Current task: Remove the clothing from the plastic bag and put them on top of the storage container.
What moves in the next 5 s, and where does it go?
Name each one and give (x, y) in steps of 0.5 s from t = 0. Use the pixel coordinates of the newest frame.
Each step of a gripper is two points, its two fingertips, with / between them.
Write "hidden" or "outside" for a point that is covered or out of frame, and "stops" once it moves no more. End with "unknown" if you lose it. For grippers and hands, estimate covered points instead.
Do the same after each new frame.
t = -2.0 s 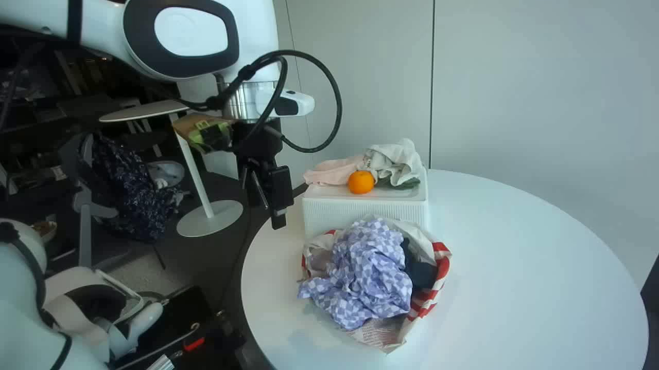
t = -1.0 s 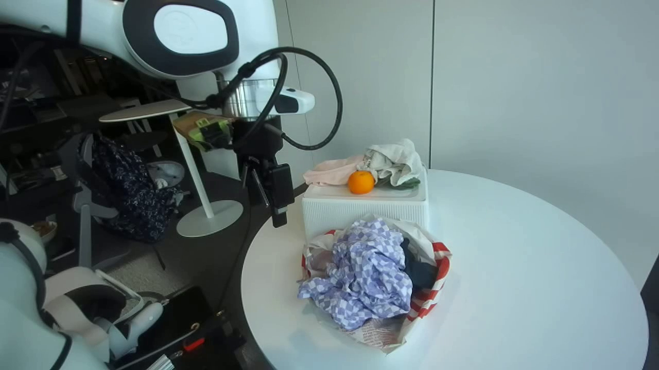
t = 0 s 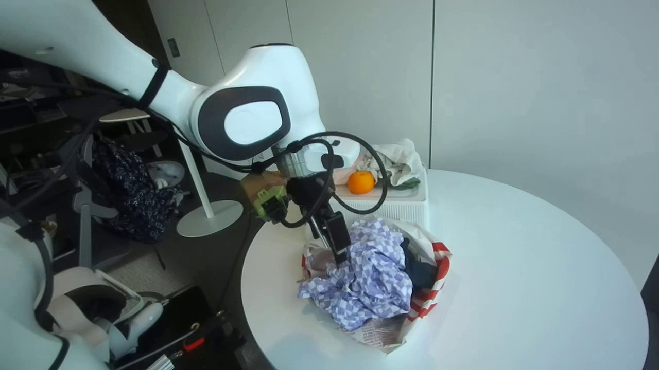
purple checkered garment: (361, 274) (361, 274) (362, 275) (363, 276) (366, 275) (369, 275) (387, 245) (420, 182) (413, 129) (385, 121) (376, 142)
gripper: (343, 262)/(322, 239) (360, 267)/(341, 243) (360, 272)/(340, 251) (363, 285)/(348, 272) (361, 284)/(359, 282) (379, 257)/(378, 257) (404, 201)/(403, 200) (431, 109)/(430, 109) (411, 37)/(410, 38) (368, 38)/(367, 39) (356, 111)/(355, 111)

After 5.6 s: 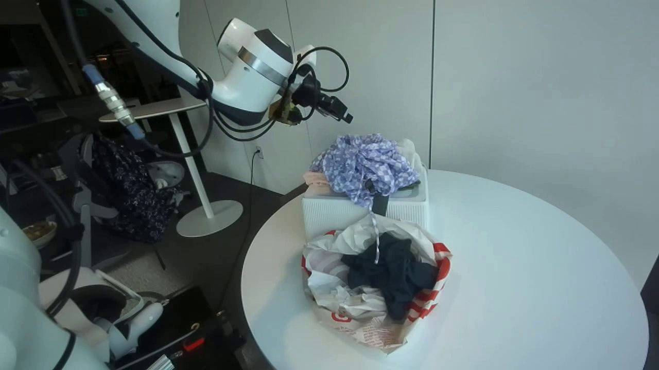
dark navy garment: (392, 271) (392, 271) (392, 271) (392, 272) (392, 273) (395, 274) (401, 272) (403, 261) (405, 225) (401, 155) (390, 84)
white and red plastic bag: (375, 283) (375, 283) (375, 283) (375, 283) (375, 283) (377, 284) (382, 287) (384, 289) stops
gripper: (352, 119)/(343, 118) (376, 152)/(357, 148) (363, 246)/(341, 232) (365, 280)/(339, 265) (406, 279)/(375, 268) (416, 280)/(389, 272) (413, 265)/(403, 263) (414, 235)/(411, 235) (420, 160)/(417, 161) (399, 69)/(397, 72) outside

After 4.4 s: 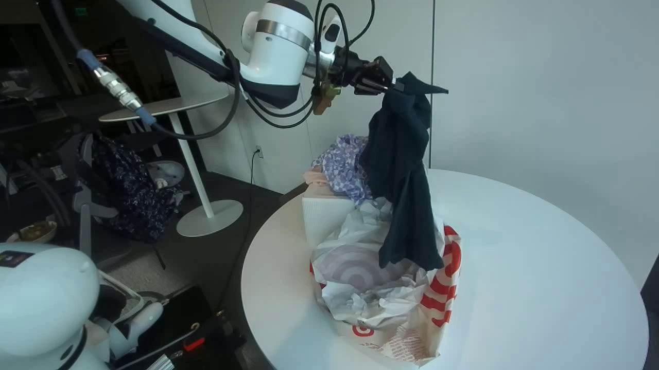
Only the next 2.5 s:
dark navy garment: (404, 169) (392, 98) (370, 95) (350, 134) (352, 155) (356, 156)
gripper: (405, 88)/(403, 91) outside (352, 6)/(350, 8) (331, 91)/(328, 91) (326, 136)/(319, 136) (359, 133)/(342, 134)

